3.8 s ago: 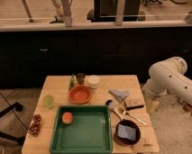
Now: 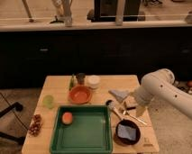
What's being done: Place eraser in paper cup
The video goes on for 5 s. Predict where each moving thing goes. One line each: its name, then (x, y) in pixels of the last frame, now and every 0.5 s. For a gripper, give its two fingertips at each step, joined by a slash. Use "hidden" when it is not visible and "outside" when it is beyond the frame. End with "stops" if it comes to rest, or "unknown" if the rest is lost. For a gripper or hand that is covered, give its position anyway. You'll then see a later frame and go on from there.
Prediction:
whiteboard eraser: (134, 105) (134, 105) (134, 105) (134, 104) (133, 102) (132, 100) (131, 99) (130, 97) (130, 95) (129, 94) (128, 92)
robot's right gripper: (137, 116)/(127, 95) (135, 116)/(125, 96) (134, 117)/(123, 97) (136, 112)/(128, 93) (136, 110)/(130, 92) (137, 110)/(132, 92) (136, 112)/(131, 94) (134, 112)/(129, 97) (132, 109)/(129, 101) (133, 103)/(133, 101) (134, 100)/(133, 99)

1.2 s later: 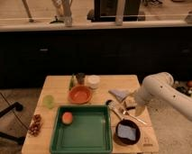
whiteboard eraser: (134, 105) (133, 103) (132, 101) (132, 100) (131, 98) (130, 96) (129, 95) (128, 93) (128, 91) (127, 90) (126, 88)
robot's right gripper: (135, 116)/(125, 96) (137, 110)/(129, 92) (136, 110)/(131, 92) (138, 110)/(134, 92) (133, 112)/(128, 95) (134, 111)/(130, 99) (133, 109)/(131, 102) (134, 102)/(133, 101) (132, 98)/(132, 96) (128, 93)/(128, 91) (124, 88)/(124, 87)

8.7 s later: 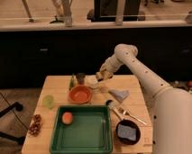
whiteboard eraser: (104, 76) (104, 76) (101, 75) (99, 75) (96, 76) (95, 77) (95, 78) (94, 78) stops
robot's right gripper: (101, 74)/(101, 73) (101, 75)/(100, 73) (99, 74)/(99, 73) (98, 74)/(97, 72) (95, 74)/(93, 73) (93, 76)/(92, 75) (95, 77)/(94, 76) (93, 77)/(92, 76) (92, 77)/(91, 77) (93, 78)/(90, 77) (97, 81)/(86, 74)

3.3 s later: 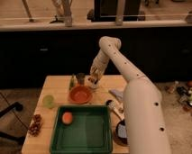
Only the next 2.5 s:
robot's right gripper: (94, 77)/(92, 76) (92, 77)/(91, 76) (92, 78)/(91, 77) (95, 80)/(88, 75) (99, 82)/(85, 72) (100, 82)/(86, 72)

